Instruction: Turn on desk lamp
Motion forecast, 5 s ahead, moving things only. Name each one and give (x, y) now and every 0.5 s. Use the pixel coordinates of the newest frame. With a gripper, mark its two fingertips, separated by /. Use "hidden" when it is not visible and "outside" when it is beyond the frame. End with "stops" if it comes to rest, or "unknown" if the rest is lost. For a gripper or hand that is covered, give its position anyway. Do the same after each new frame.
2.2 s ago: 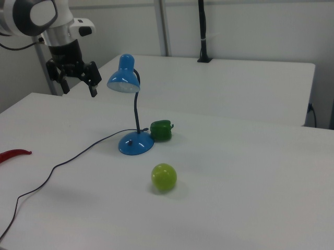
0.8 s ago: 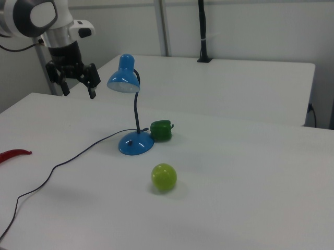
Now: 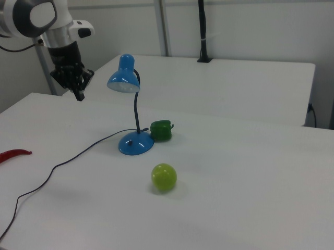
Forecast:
gripper: (82, 99)/(81, 99) (81, 101)/(81, 101) (84, 113)/(83, 113) (91, 124)/(91, 124) (99, 134)/(98, 133) (106, 138)/(106, 138) (112, 137)/(112, 137) (119, 138)/(119, 138) (125, 138)/(125, 138) (128, 140)/(128, 140) (132, 140)/(132, 140)

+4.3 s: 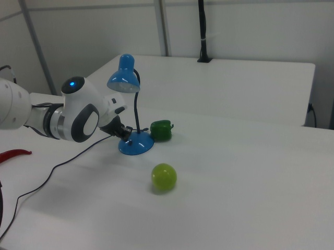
gripper: (127, 140)/(126, 140) (132, 139)/(132, 139) (133, 141)/(132, 141) (133, 141)/(133, 141) (133, 141)/(133, 141) (133, 141)/(133, 141) (133, 141)/(133, 141) (133, 139)/(133, 139) (128, 141)/(128, 141) (115, 145)/(113, 144) (108, 133)/(89, 131)

